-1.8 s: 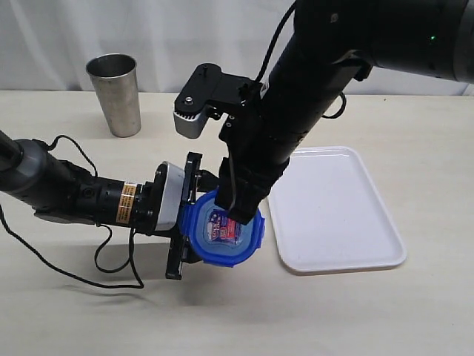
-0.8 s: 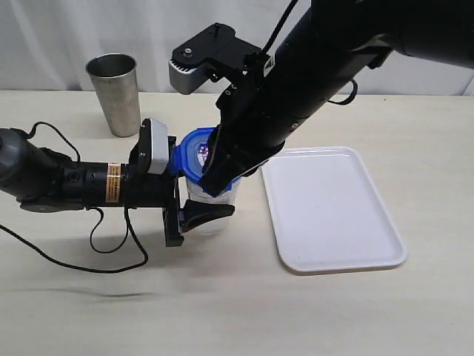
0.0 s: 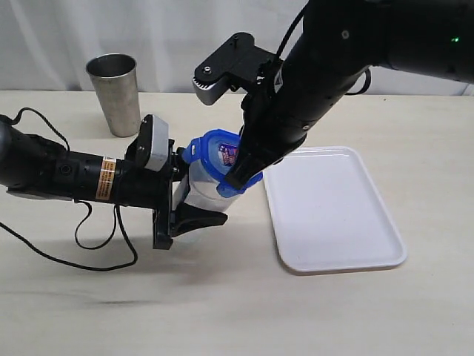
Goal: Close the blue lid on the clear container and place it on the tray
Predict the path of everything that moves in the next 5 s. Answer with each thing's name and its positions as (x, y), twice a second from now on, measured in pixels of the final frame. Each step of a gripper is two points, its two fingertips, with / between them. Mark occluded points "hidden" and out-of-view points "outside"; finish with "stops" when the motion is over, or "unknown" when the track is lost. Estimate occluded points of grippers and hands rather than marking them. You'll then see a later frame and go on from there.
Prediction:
clear container with blue lid: (213, 182) (200, 188) (205, 186) (210, 183) (204, 187) (200, 189) (201, 186) (209, 177) (215, 170) stops
robot's left gripper: (226, 177)/(230, 218) (216, 184)/(220, 222) (214, 177)/(221, 214) (214, 176)/(221, 213) (210, 179)/(217, 216) (209, 179)/(216, 216) (207, 177)/(215, 214) (226, 170)/(231, 209) (231, 165)/(235, 205) (231, 162)/(236, 201) (231, 162)/(236, 201)
robot's right gripper: (252, 155)/(254, 153) (255, 175)/(257, 173) (226, 135)/(250, 124) (192, 137)/(223, 130) (201, 156)/(228, 148) (202, 160)/(222, 153) (202, 162)/(220, 150) (193, 105)/(214, 91) (276, 127)/(279, 124) (405, 176)/(409, 171) outside

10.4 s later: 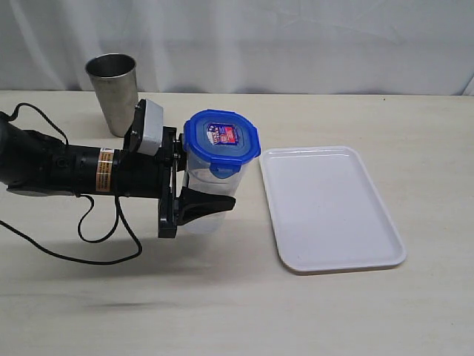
clear container with blue lid: (217, 168) (217, 168) (221, 166) (242, 152) (266, 140) (274, 141) (259, 138) (298, 139) (353, 186) (360, 163) (365, 148)
robot's left gripper: (231, 163)/(236, 202) (231, 163)/(236, 202) (231, 163)/(236, 202) (232, 155)/(239, 194) (279, 131)/(291, 174) (281, 123)/(283, 166) (270, 118)/(247, 154) (323, 130)/(283, 153) (358, 154)/(345, 204) (360, 118)/(386, 154) (366, 139)/(391, 169)

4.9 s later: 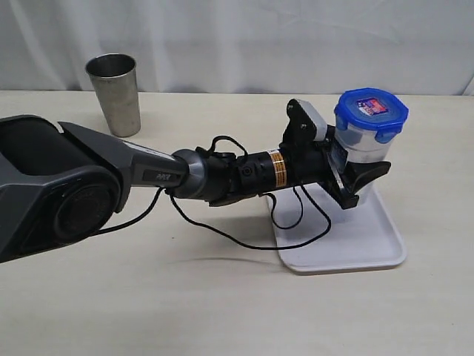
clear container with blue lid: (365, 145) (364, 155) (361, 157) (356, 163) (354, 162) (351, 161) stops
robot's left gripper: (367, 134)/(392, 163) (366, 144)/(391, 173) (362, 146)/(387, 175) (357, 140)/(391, 178) (346, 144)/(374, 183) (348, 157)/(369, 201) (316, 157)/(332, 194) (292, 155)/(292, 155) (224, 120)/(224, 120) (189, 91)/(189, 91) (191, 90)/(191, 90)

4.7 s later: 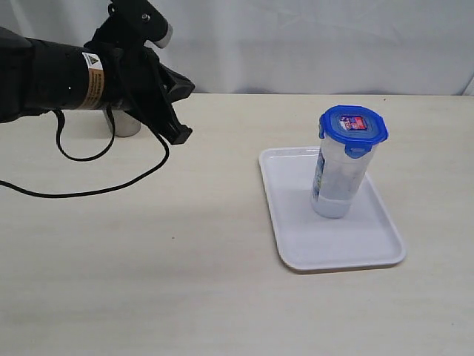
robot's left gripper: (191, 90)/(191, 90) (191, 90)/(191, 90) (191, 90)/(191, 90) (191, 90)/(191, 90) (192, 90)/(192, 90) (161, 63)/(161, 63) (58, 114)/(58, 114) outside outside outside outside

